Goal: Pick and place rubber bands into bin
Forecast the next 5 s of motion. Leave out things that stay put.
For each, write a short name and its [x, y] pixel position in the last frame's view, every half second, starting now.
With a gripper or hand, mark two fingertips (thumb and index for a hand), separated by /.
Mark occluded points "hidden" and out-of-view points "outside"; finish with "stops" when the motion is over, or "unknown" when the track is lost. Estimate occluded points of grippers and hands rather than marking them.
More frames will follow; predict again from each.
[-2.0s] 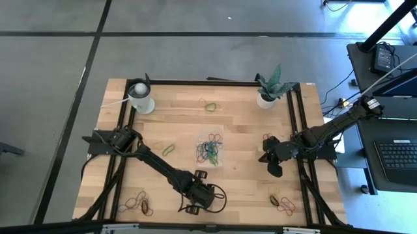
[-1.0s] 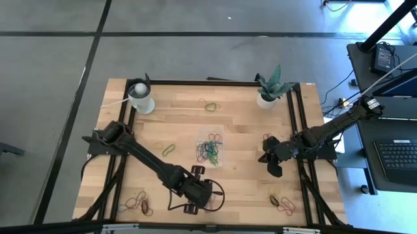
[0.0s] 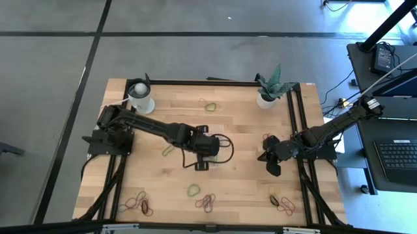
robot's left gripper: [210, 151]/[210, 151] [215, 152]/[215, 152] [211, 151]/[212, 154] [199, 165]/[199, 165] [181, 180]/[181, 180] [176, 189]/[176, 189] [179, 185]/[179, 185] [188, 179]/[188, 179] stops
robot's right gripper: [258, 160]/[258, 160] [257, 157]/[257, 156] [257, 157]/[257, 156] [256, 157]/[256, 157] [252, 157]/[252, 157] [266, 171]/[266, 171] [287, 190]/[289, 187] [288, 206]/[292, 197] [286, 217]/[290, 209] [290, 214]/[291, 213] [292, 203]/[292, 202]

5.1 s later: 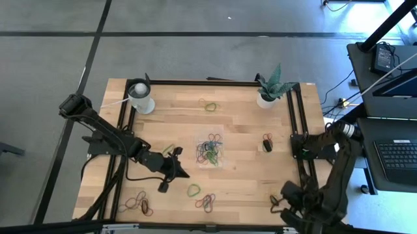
robot's left gripper: [189, 177]/[189, 177] [190, 176]/[190, 176] [186, 182]/[186, 182] [177, 182]/[177, 182] [174, 184]/[174, 184] [179, 183]/[178, 183] [194, 187]/[194, 187] [192, 194]/[193, 196] [188, 190]/[191, 194] [191, 194]/[191, 195] [194, 195]/[194, 195]
robot's right gripper: [289, 196]/[289, 196] [251, 167]/[251, 167] [211, 139]/[211, 139] [205, 141]/[206, 140] [208, 142]/[211, 137] [224, 150]/[227, 144] [255, 173]/[255, 168] [262, 177]/[262, 172] stops

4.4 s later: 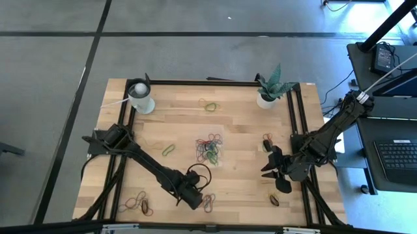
robot's left gripper: [190, 193]/[190, 194] [194, 195]/[194, 195] [186, 186]/[188, 189] [184, 189]/[188, 192] [189, 191]/[189, 191] [200, 153]/[200, 154] [206, 145]/[206, 145] [208, 139]/[208, 143] [203, 133]/[205, 137] [199, 149]/[199, 149] [182, 150]/[182, 150]
robot's right gripper: [262, 177]/[262, 172] [262, 177]/[262, 172] [262, 177]/[262, 172] [262, 177]/[262, 172] [262, 176]/[262, 171] [259, 171]/[259, 166] [253, 161]/[254, 157] [251, 157]/[253, 153] [249, 149]/[250, 144] [243, 136]/[245, 132] [226, 114]/[228, 110]

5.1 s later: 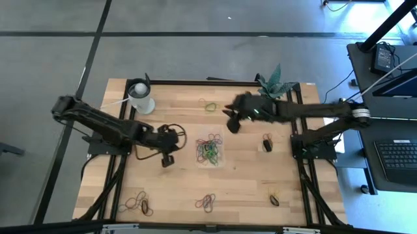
robot's left gripper: [179, 149]/[179, 149] [168, 143]/[168, 143] stops
robot's right gripper: [223, 110]/[225, 107] [213, 102]/[216, 97] [207, 102]/[215, 98] [199, 111]/[206, 109] [202, 110]/[206, 108] [206, 108]/[206, 108] [205, 107]/[207, 106] [206, 108]/[211, 105] [215, 109]/[215, 108] [218, 105]/[218, 105] [220, 108]/[219, 103]

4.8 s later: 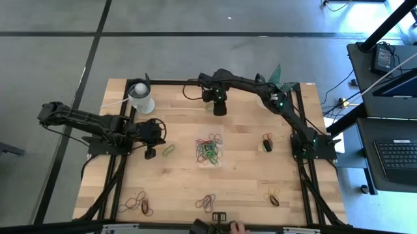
green rubber band: [210, 107] hidden hidden hidden hidden hidden hidden [223, 100] stops
human hand: [231, 232]/[233, 224] [227, 230]/[225, 219] [230, 231]/[230, 222] [232, 232]/[235, 226] outside outside outside outside outside outside outside
robot's left gripper: [165, 143]/[165, 143] [166, 143]/[166, 143] [166, 143]/[166, 143] [166, 143]/[166, 143] [166, 143]/[166, 143] [166, 143]/[166, 143] [166, 143]/[166, 143] [166, 144]/[166, 144] [166, 144]/[166, 144] [166, 144]/[166, 145] [163, 153]/[163, 153]
robot's right gripper: [220, 107]/[220, 104] [223, 110]/[220, 106] [219, 109]/[218, 108] [226, 110]/[226, 110] [224, 106]/[224, 106] [216, 91]/[216, 91] [213, 104]/[213, 104] [209, 131]/[209, 131] [208, 149]/[208, 148] [208, 151]/[210, 145] [214, 157]/[214, 156]

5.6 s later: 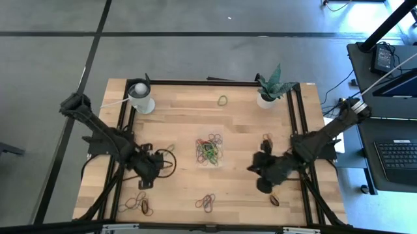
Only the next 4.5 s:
long red rubber band: [139, 206] [139, 206] [139, 206] [139, 206] [139, 206] hidden hidden hidden hidden [210, 152]
robot's left gripper: [155, 171]/[155, 171] [133, 187]/[133, 189] [129, 196]/[130, 201] [131, 201]/[131, 201] [132, 201]/[132, 201] [158, 191]/[158, 191] [186, 160]/[186, 160] [211, 149]/[211, 149] [211, 153]/[211, 156] [208, 148]/[209, 153]
robot's right gripper: [247, 170]/[247, 170] [253, 178]/[253, 178] [249, 175]/[249, 175] stops

